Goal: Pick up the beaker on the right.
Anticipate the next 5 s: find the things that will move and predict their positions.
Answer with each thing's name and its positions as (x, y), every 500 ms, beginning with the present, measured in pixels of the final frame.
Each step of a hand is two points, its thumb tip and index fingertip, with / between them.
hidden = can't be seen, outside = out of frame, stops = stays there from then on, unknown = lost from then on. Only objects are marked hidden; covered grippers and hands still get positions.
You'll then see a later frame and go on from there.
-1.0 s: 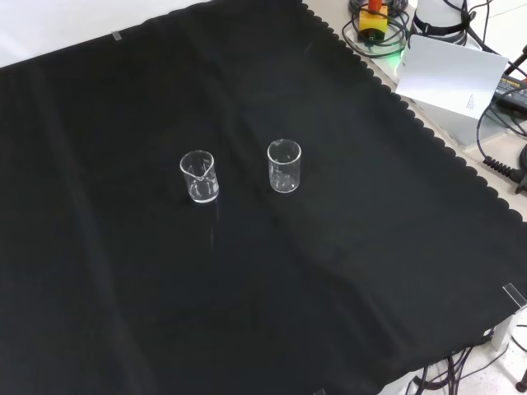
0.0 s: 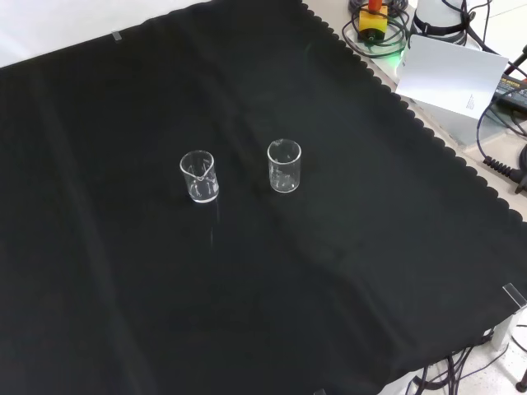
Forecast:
white robot hand: outside outside (245, 7)/(186, 1) (229, 55)/(171, 47) (222, 89)/(166, 86) (211, 120)/(159, 121) (210, 130)/(153, 132) (216, 137)/(156, 143) (220, 147)/(161, 154) (224, 159)/(166, 165) (227, 168)/(170, 175)

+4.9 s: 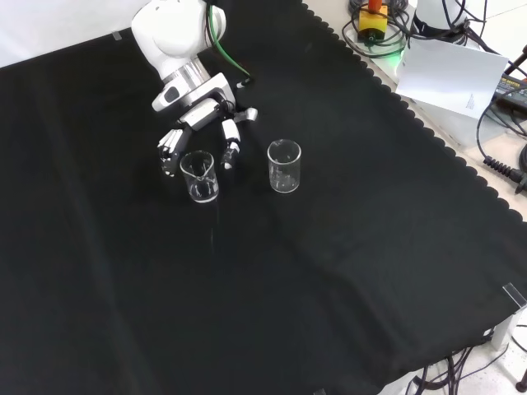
clear glass beaker: (200, 177) (200, 177) (200, 177) (200, 177) (199, 177) (198, 177) (197, 176) (199, 172) (201, 167) (202, 143) (203, 114)
white robot hand: (227, 168)/(170, 174) (226, 169)/(169, 176) (224, 170)/(167, 177) (222, 171)/(166, 179) (222, 172)/(167, 182) (222, 173)/(168, 185) (222, 174)/(170, 186) (223, 173)/(176, 180) (223, 171)/(182, 174) (225, 149)/(182, 149) (228, 121)/(180, 120)

